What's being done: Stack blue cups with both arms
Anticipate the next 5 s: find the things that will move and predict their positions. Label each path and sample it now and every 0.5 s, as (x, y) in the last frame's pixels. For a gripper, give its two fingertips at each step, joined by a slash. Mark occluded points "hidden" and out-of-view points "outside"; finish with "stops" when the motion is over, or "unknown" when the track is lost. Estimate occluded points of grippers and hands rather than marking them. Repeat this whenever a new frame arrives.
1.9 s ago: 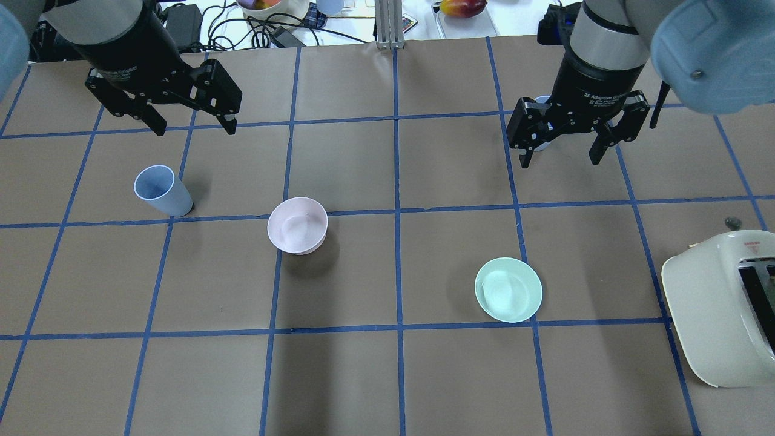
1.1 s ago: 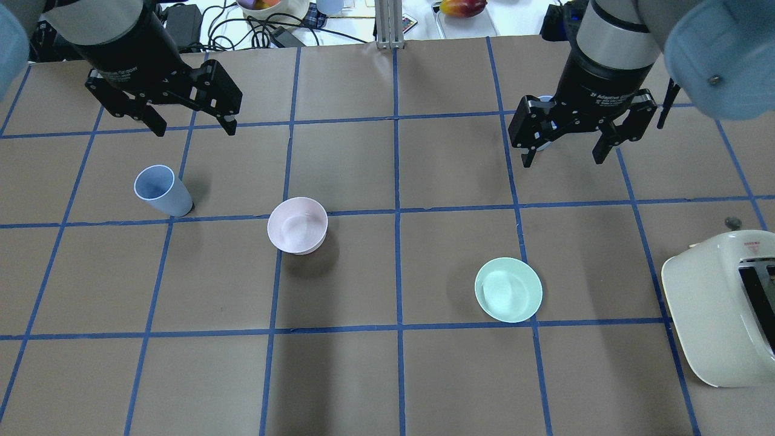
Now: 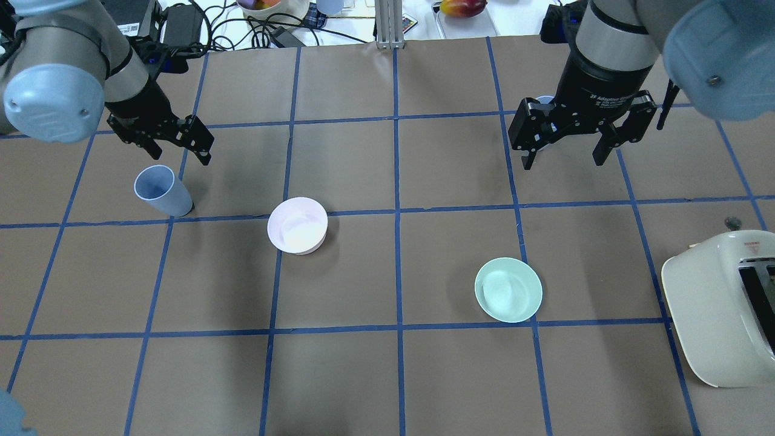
blue cup: (163, 191) (163, 191) (163, 191) (167, 180) (190, 166) (258, 181) (335, 203) (374, 219) (387, 230) (401, 241) (402, 243)
robot's left gripper: (162, 154)/(207, 158) (153, 178)/(196, 185) (160, 187)/(187, 192) (179, 178)/(181, 178) (201, 156)/(203, 157) (290, 164)/(293, 164) (372, 194)/(374, 193) (413, 221)/(415, 220) (417, 236)/(419, 235) (408, 238)/(424, 235) (365, 184)/(415, 172)
robot's right gripper: (528, 163)/(593, 160) (529, 163)/(593, 159) (529, 161)/(593, 157) (530, 160)/(594, 156) (530, 160)/(595, 156) (534, 159)/(599, 155) (558, 148)/(621, 146) (568, 137)/(627, 131) (574, 122)/(628, 116) (563, 108)/(611, 101) (558, 88)/(603, 80)

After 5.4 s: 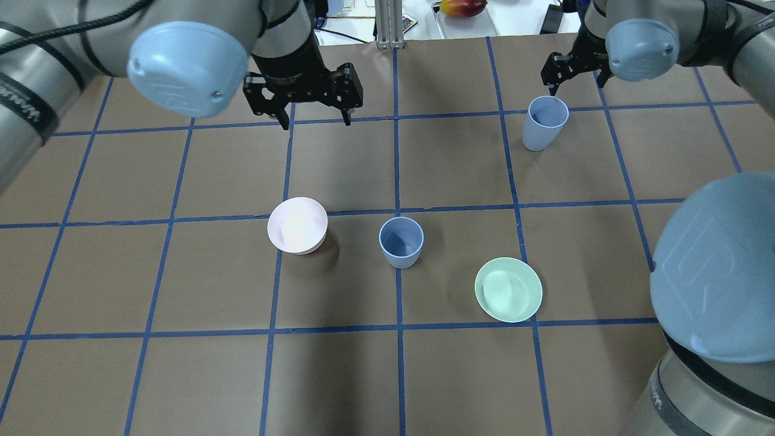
blue cup: (545, 122) (545, 122) (546, 126) (545, 129) (534, 124) (510, 130) (450, 163) (406, 193) (396, 207) (396, 214) (398, 221)
robot's left gripper: (291, 126)/(347, 121) (239, 103)/(299, 106) (207, 133)/(269, 136) (197, 141)/(260, 142) stops
robot's right gripper: (555, 90)/(598, 83) (552, 110)/(594, 105) (553, 124)/(586, 120) (565, 126)/(567, 125) (561, 118)/(563, 118) (520, 133)/(523, 133) (454, 170)/(457, 170) (428, 194)/(431, 194) (416, 206)/(419, 205) (419, 211)/(422, 211) (421, 217)/(425, 217)

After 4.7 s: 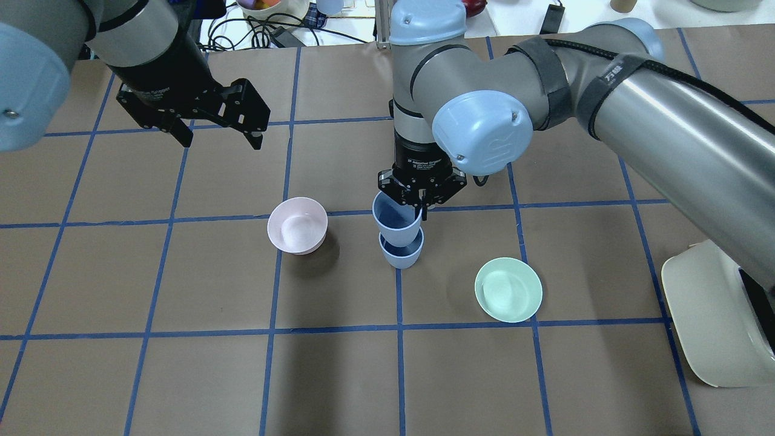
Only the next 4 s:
robot's right gripper: (421, 215)/(424, 215) (416, 218)/(431, 218) (403, 185)/(454, 185) (463, 122)/(519, 119) (501, 122)/(562, 116) (518, 128)/(580, 121) (527, 130)/(591, 123) (538, 140)/(605, 135) (531, 138)/(597, 134)

